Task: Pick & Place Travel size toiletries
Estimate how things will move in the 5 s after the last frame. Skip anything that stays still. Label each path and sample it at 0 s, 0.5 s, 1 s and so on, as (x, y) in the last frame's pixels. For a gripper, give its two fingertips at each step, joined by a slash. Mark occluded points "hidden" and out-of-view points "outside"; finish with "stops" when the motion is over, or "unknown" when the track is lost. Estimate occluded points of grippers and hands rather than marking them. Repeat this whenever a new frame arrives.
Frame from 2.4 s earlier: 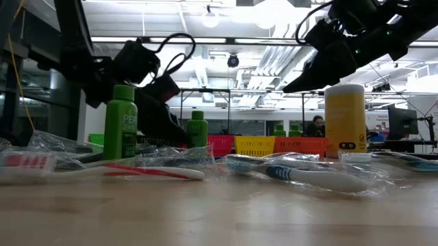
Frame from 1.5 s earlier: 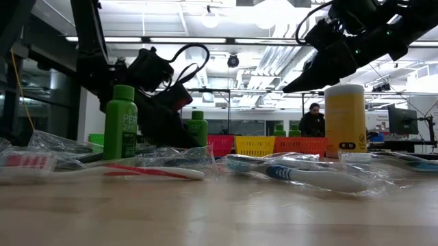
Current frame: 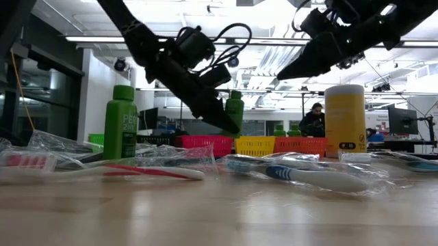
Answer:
green shampoo bottle: (233, 114) (240, 104) (243, 101) (248, 101) (258, 101) (293, 107) (305, 113) (302, 116) (292, 118) (286, 128) (281, 137)
robot's left gripper: (237, 132)/(238, 133) (246, 118)/(247, 119) (247, 119)/(247, 120) (247, 119)/(247, 120) (238, 122)/(241, 126) (228, 127)/(230, 130) (229, 127)/(230, 130) (229, 127)/(230, 129) (228, 128)/(229, 131) stops
robot's right gripper: (277, 77)/(277, 79) (259, 83)/(259, 82) (239, 91)/(239, 90) (238, 89)/(238, 88) (247, 88)/(248, 87) (288, 97)/(292, 96) (304, 107)/(309, 106) (298, 104)/(303, 104) (283, 112)/(286, 111) (280, 114)/(281, 113) (276, 124)/(278, 122)

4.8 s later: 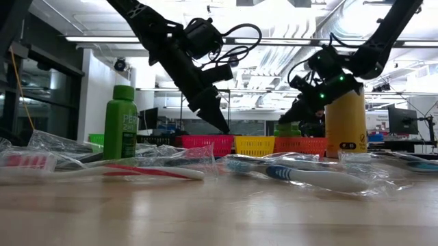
robot's left gripper: (227, 130)/(228, 132) (227, 130)/(228, 132) (227, 130)/(228, 132) (219, 126)/(221, 127) (164, 119)/(163, 118) (54, 84)/(38, 71) outside outside outside outside outside
robot's right gripper: (278, 122)/(279, 121) (277, 124)/(279, 122) (278, 121)/(281, 120) (274, 102)/(278, 102) (280, 94)/(284, 95) stops

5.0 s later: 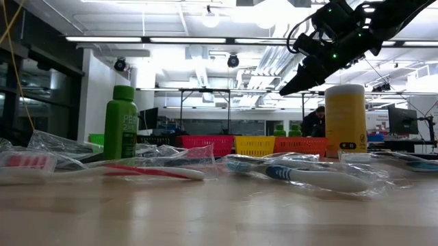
green shampoo bottle: hidden hidden (90, 29) (153, 43) (191, 64) (202, 73) (205, 73) (206, 72) (224, 78) (254, 93) (276, 115)
robot's left gripper: outside outside (80, 43)/(72, 38) (164, 51)/(163, 52) (199, 71)/(200, 72) (207, 81)/(208, 83) (208, 81)/(209, 82) (210, 80)/(210, 81) (199, 78)/(202, 83) (169, 89)/(170, 93) (164, 92)/(167, 95)
robot's right gripper: (279, 95)/(281, 95) (279, 95)/(281, 95) (278, 93)/(280, 94) (269, 63)/(265, 68) (235, 53)/(234, 51) (206, 53)/(207, 52) (200, 51)/(200, 51) (199, 57)/(199, 56) (208, 66)/(209, 66) (252, 93)/(255, 93) (272, 109)/(277, 110)

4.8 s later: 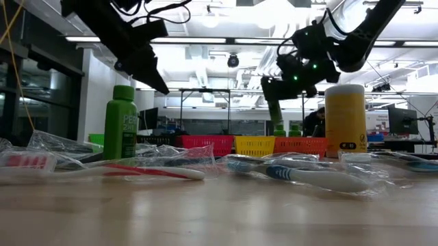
green shampoo bottle: (274, 108) (280, 125) (280, 135) (281, 139) stops
robot's left gripper: (166, 90)/(168, 93) (164, 93)/(166, 96) (163, 93)/(166, 96) (159, 97)/(162, 100) (144, 90)/(147, 92) (112, 82)/(115, 83) (90, 71)/(91, 66) (78, 94)/(80, 92) (80, 111)/(84, 109) (78, 119)/(70, 126) (54, 94)/(38, 90)
robot's right gripper: (267, 100)/(272, 100) (274, 116)/(279, 116) (272, 121)/(282, 122) (270, 110)/(280, 110) (272, 99)/(281, 98) (263, 88)/(272, 90) (264, 81)/(272, 85) (265, 75)/(272, 81) (266, 75)/(273, 81) (267, 77)/(274, 83) (268, 78)/(275, 83)

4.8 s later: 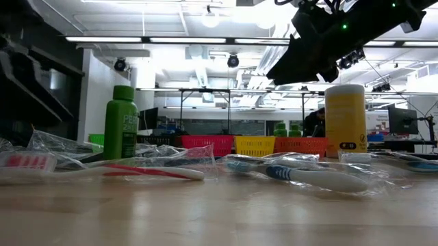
green shampoo bottle: (121, 128) (121, 128) (121, 128) (121, 128) (121, 128) (124, 128) (130, 128) (143, 119) (158, 105) (173, 92) (174, 98)
robot's left gripper: (66, 115)/(54, 119) (53, 91)/(37, 84) (58, 112)/(47, 110) (66, 108)/(57, 103) (98, 118)/(98, 114) (103, 136)/(107, 133) (133, 151)/(147, 154) (142, 163)/(149, 166) (150, 134)/(152, 138) (182, 123)/(184, 126) (188, 129)/(189, 132)
robot's right gripper: (268, 78)/(275, 83) (268, 78)/(275, 83) (268, 78)/(275, 83) (268, 78)/(274, 83) (267, 77)/(274, 82) (267, 77)/(274, 82) (267, 77)/(274, 81) (266, 77)/(272, 82) (239, 58)/(238, 65) (197, 54)/(194, 60) (196, 70)/(192, 76)

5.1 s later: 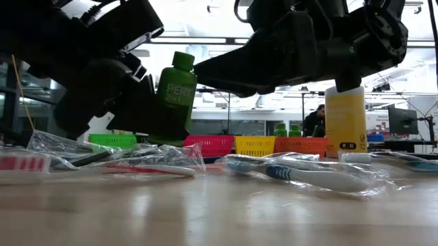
green shampoo bottle: (174, 100) (181, 91) (188, 83) (200, 80) (219, 81) (241, 83) (251, 98) (264, 101) (279, 105) (283, 94) (295, 108)
robot's left gripper: (188, 129)/(189, 132) (198, 119)/(199, 121) (205, 113)/(206, 114) (196, 113)/(198, 118) (139, 75)/(143, 80) (96, 82)/(102, 86) (94, 85)/(102, 85) (105, 78)/(114, 78) (112, 74)/(123, 72) (145, 109)/(154, 110) (180, 123)/(186, 125)
robot's right gripper: (197, 68)/(192, 76) (191, 66)/(186, 77) (183, 57)/(180, 62) (183, 64)/(181, 67) (216, 70)/(218, 72) (231, 77)/(235, 78) (242, 92)/(245, 93) (258, 96)/(262, 97) (272, 102)/(276, 102) (276, 91)/(280, 91) (289, 104)/(292, 104)

